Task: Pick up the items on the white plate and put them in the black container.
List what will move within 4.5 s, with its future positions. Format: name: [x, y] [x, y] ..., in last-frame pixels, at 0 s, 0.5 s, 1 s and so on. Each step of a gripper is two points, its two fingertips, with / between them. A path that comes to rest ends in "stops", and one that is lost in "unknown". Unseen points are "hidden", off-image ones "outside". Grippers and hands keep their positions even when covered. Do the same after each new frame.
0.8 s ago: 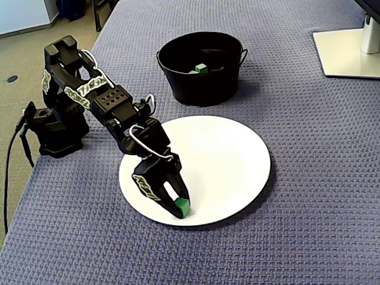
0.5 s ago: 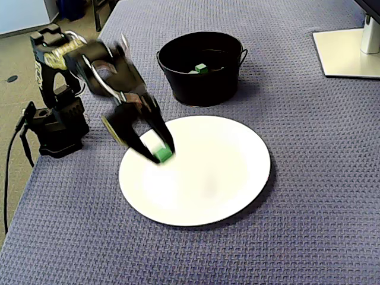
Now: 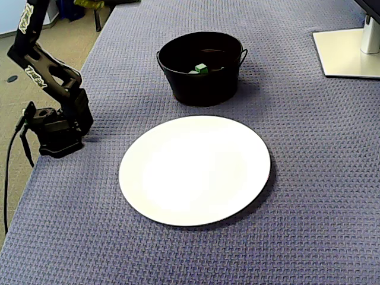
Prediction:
small green cube: hidden [190, 8] [194, 62] [206, 67] [215, 71] stops
gripper: outside [196, 18]/[196, 16] [193, 63]/[199, 52] [187, 29]/[193, 7] [168, 60]/[168, 59] [161, 105]/[161, 105] [147, 123]/[147, 123] [134, 123]/[135, 123] [119, 129]/[119, 129] [119, 131]/[120, 129]

